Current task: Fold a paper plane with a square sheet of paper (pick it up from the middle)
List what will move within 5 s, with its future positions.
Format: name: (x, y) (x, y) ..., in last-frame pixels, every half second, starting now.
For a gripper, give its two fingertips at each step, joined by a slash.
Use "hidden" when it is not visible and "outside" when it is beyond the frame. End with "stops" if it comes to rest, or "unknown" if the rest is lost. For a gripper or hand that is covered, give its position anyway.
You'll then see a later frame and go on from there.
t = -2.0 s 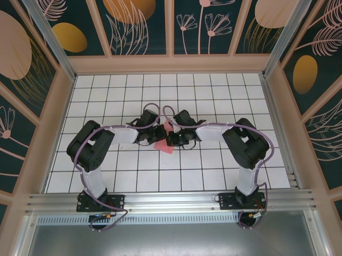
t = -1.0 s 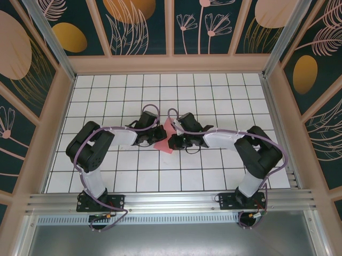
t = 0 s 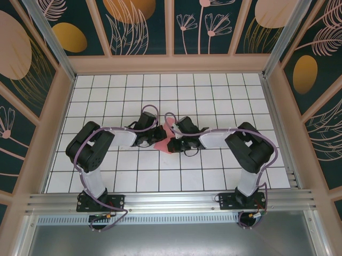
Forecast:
pink sheet of paper: (169, 136) (169, 136) (169, 136) (169, 136) (169, 135) (170, 135) (168, 129) (146, 111) (141, 114) (156, 120) (159, 122)
robot's left gripper: (165, 136)/(166, 136) (166, 137)/(167, 136) (162, 134)/(165, 132) (161, 136)/(164, 135) (163, 138)/(167, 135) (166, 139)/(169, 138) (168, 133)/(168, 133) (151, 108)/(151, 108) (146, 119)/(146, 119) (159, 128)/(160, 128) (167, 125)/(177, 126)
robot's right gripper: (169, 150)/(169, 150) (174, 144)/(174, 144) (177, 133)/(181, 134) (173, 133)/(179, 134) (176, 135)/(177, 135) (177, 136)/(178, 136) (183, 117)/(195, 121) (200, 111)/(215, 118) (216, 117)/(230, 128) (218, 119)/(232, 131) (218, 120)/(231, 131)

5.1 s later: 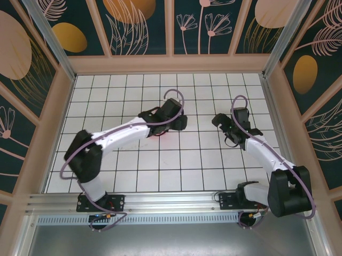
pink sheet of paper: (159, 123) (161, 124) (161, 124) (162, 125) (167, 131) (169, 134) stops
robot's left gripper: (169, 119)/(182, 121) (148, 124)/(154, 122) (153, 130)/(153, 130) (155, 135)/(155, 134) (159, 136)/(159, 136) (161, 142)/(162, 142) (162, 146)/(162, 146) (162, 146)/(162, 146) (162, 146)/(162, 146) (165, 134)/(165, 134) (164, 133)/(164, 133)
robot's right gripper: (217, 120)/(230, 132) (182, 119)/(188, 121) (159, 121)/(160, 121) (159, 126)/(160, 126) (166, 135)/(166, 135) (165, 134)/(165, 134) (165, 139)/(165, 139) (164, 141)/(164, 141) (175, 130)/(175, 130) (182, 126)/(186, 128) (177, 137)/(183, 140)

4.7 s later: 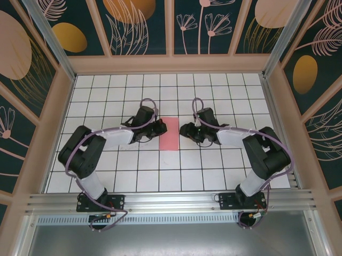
robot's right gripper: (180, 132)/(186, 135) (176, 140)/(182, 143) (172, 144)/(178, 147) (169, 144)/(175, 147) (173, 143)/(179, 147) (173, 144)/(179, 147) (174, 147)/(180, 150) (173, 146)/(178, 149) (173, 144)/(176, 146) (178, 148)/(178, 148) (177, 147)/(178, 147)

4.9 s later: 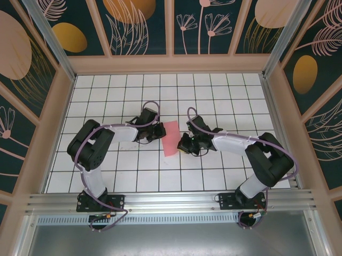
robot's left gripper: (164, 134)/(165, 134) (165, 133)/(165, 133) (165, 133)/(165, 133) (163, 132)/(163, 132) (163, 132)/(163, 132) (163, 133)/(163, 132) (163, 132)/(163, 132) (163, 132)/(163, 132) (163, 133)/(163, 132) (163, 133)/(163, 132) (156, 126)/(156, 125)
robot's right gripper: (179, 149)/(179, 149) (172, 141)/(172, 141) (170, 142)/(170, 142) (169, 141)/(169, 141) (168, 141)/(168, 141) (167, 141)/(167, 141) (168, 142)/(168, 142) (168, 142)/(168, 142) (169, 141)/(169, 141) (168, 141)/(169, 142) (165, 140)/(170, 142)

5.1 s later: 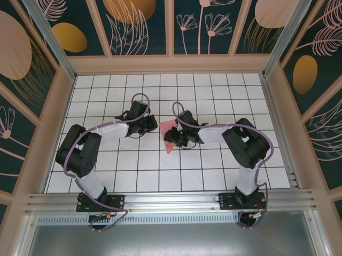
robot's left gripper: (155, 125)/(156, 125) (160, 131)/(160, 131) (167, 136)/(167, 136) (165, 138)/(165, 138) (165, 138)/(165, 138) (164, 138)/(165, 138) (164, 138)/(165, 138) (164, 136)/(165, 136) (165, 138)/(165, 137) stops
robot's right gripper: (165, 140)/(169, 142) (169, 142)/(169, 142) (169, 142)/(169, 142) (169, 142)/(169, 142) (170, 140)/(170, 140) (178, 135)/(182, 136) (175, 138)/(180, 139) stops

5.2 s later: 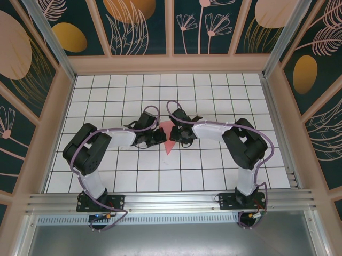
robot's right gripper: (174, 138)/(180, 140) (174, 138)/(180, 139) (172, 144)/(172, 144) (169, 150)/(169, 150) (168, 151)/(168, 151) (168, 151)/(168, 151) (168, 151)/(168, 151) (168, 151)/(168, 151) (169, 145)/(169, 145) (170, 138)/(170, 138) (173, 140)/(173, 140)

